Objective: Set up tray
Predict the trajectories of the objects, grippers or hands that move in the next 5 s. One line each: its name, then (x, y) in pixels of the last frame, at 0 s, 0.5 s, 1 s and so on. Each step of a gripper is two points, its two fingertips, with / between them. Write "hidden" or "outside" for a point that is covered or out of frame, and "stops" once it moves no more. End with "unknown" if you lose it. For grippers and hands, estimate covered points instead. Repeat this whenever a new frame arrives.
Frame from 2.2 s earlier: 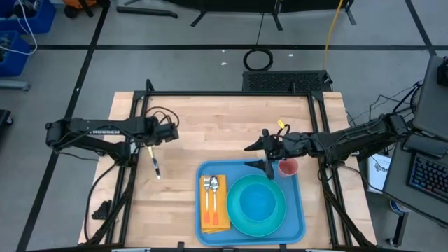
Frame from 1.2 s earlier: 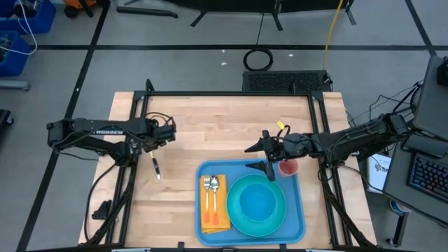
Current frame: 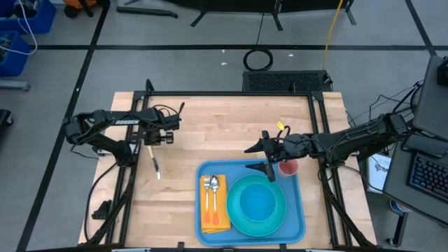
knife with cream handle: (153, 157) (153, 157) (153, 157) (161, 155) (178, 152) stops
robot's left gripper: (151, 145)/(151, 145) (140, 137)/(140, 137) (139, 148)/(139, 148) (154, 149)/(154, 149) (178, 134)/(178, 134) (185, 131)/(185, 132) (186, 128)/(186, 128) (191, 119)/(192, 120) (181, 120)/(181, 120) (181, 151)/(181, 151) (174, 159)/(174, 160)
robot's right gripper: (245, 165)/(244, 152) (245, 165)/(244, 152) (245, 165)/(244, 152) (244, 165)/(243, 151) (244, 164)/(243, 151) (245, 165)/(244, 152) (245, 166)/(244, 152) (244, 164)/(244, 151) (244, 167)/(243, 153) (229, 164)/(227, 150) (217, 151)/(214, 138)

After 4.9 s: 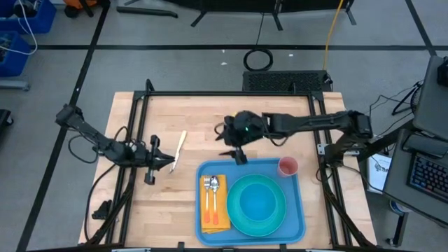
robot's left gripper: (175, 158)/(175, 160) (165, 168)/(165, 170) (166, 167)/(165, 169) (166, 169)/(165, 171) (166, 169)/(165, 171) (174, 144)/(175, 144) (185, 141)/(185, 141) (184, 135)/(187, 137) (177, 137)/(185, 141) (179, 141)/(188, 145) (187, 142)/(189, 143)
robot's right gripper: (219, 155)/(216, 141) (211, 141)/(209, 129) (200, 140)/(198, 129) (194, 141)/(191, 131) (188, 141)/(186, 132) (195, 159)/(192, 151) (215, 161)/(213, 152) (223, 170)/(221, 161) (225, 175)/(222, 166) stops

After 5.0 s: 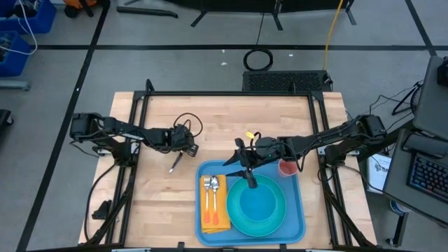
knife with cream handle: (182, 153) (197, 148) (207, 148) (211, 145) stops
robot's left gripper: (187, 142)/(189, 143) (201, 143)/(203, 144) (216, 143)/(217, 145) (219, 135)/(221, 139) (217, 137)/(218, 139) (211, 147)/(211, 147) (193, 148)/(193, 148) (193, 151)/(193, 152) (193, 152)/(193, 153) (193, 154)/(193, 156) (193, 155)/(193, 157)
robot's right gripper: (225, 175)/(223, 166) (225, 175)/(223, 166) (226, 176)/(224, 167) (228, 179)/(226, 170) (230, 177)/(227, 169) (231, 166)/(230, 158) (229, 151)/(227, 143) (225, 141)/(223, 134) (222, 137)/(222, 131) (222, 142)/(221, 136) (225, 143)/(224, 137)

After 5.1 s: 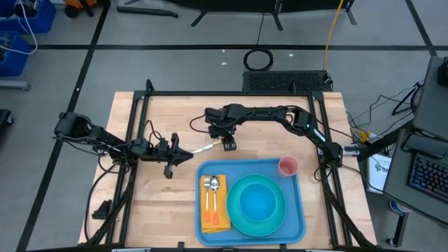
knife with cream handle: (212, 144) (213, 144) (213, 141) (214, 138) (216, 135) (210, 141) (216, 148) (217, 149) (217, 160) (217, 173) (218, 186)
robot's left gripper: (193, 155)/(193, 157) (194, 156)/(193, 158) (193, 158)/(193, 160) (194, 156)/(194, 158) (194, 157)/(194, 159) (194, 146)/(194, 147) (193, 137)/(193, 139) stops
robot's right gripper: (225, 142)/(224, 135) (224, 145)/(222, 139) (223, 144)/(223, 142) (221, 140)/(221, 139) (222, 139)/(223, 137) (217, 145)/(218, 144) (221, 153)/(223, 152) (223, 153)/(224, 152) (219, 170)/(221, 169) (220, 184)/(222, 184) (219, 196)/(221, 196)

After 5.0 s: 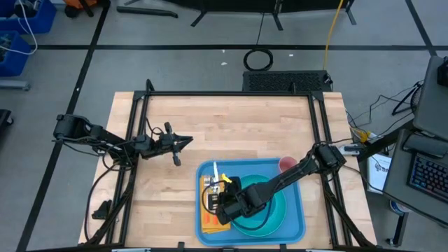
knife with cream handle: (218, 186) (217, 192) (220, 195) (217, 195) (220, 197) stops
robot's right gripper: (219, 196)/(221, 196) (219, 205)/(221, 204) (223, 206)/(225, 206) (215, 206)/(217, 206) (225, 205)/(226, 205) (222, 206)/(224, 206) (220, 206)/(224, 206) (218, 206)/(219, 206) (215, 202)/(215, 202) (208, 192)/(208, 192) (233, 139)/(233, 139)

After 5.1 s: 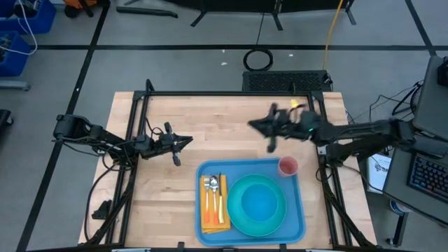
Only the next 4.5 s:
robot's right gripper: (244, 125)/(244, 125) (265, 117)/(265, 117) (274, 126)/(274, 126) (275, 129)/(275, 129) stops

